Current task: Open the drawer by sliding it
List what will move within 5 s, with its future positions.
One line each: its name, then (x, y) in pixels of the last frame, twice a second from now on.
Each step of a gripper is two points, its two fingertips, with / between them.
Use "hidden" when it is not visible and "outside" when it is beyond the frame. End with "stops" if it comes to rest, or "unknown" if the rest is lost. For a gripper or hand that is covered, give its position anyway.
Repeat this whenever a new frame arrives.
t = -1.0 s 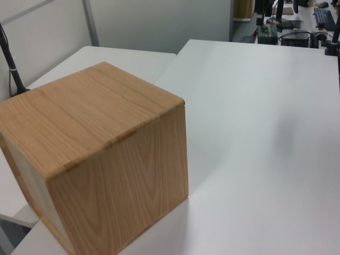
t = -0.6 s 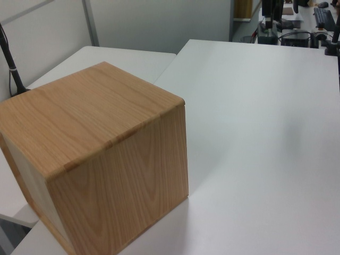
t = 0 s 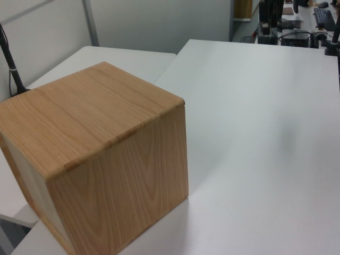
gripper: (274, 27)/(267, 34) (273, 29)/(264, 31) (248, 41)/(235, 40) (212, 64)/(196, 59) (176, 81)/(159, 75) (161, 92)/(148, 86) (158, 94)/(148, 90) (152, 93)/(149, 91) (152, 101)/(148, 99) stops

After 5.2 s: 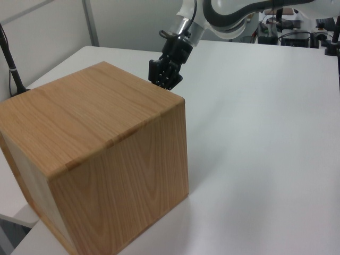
wooden drawer: hidden (142, 106) (171, 93) (185, 87) (187, 87) (193, 87) (198, 88) stops
gripper: (154, 100)/(151, 98) (175, 88)/(172, 87) (198, 78)/(196, 77) (210, 72)/(208, 71) (214, 72)/(212, 71) (222, 73)/(220, 73) (229, 75)/(227, 74) (236, 74)/(232, 72) (241, 62)/(230, 57) (252, 36)/(240, 41) (258, 31)/(247, 41)

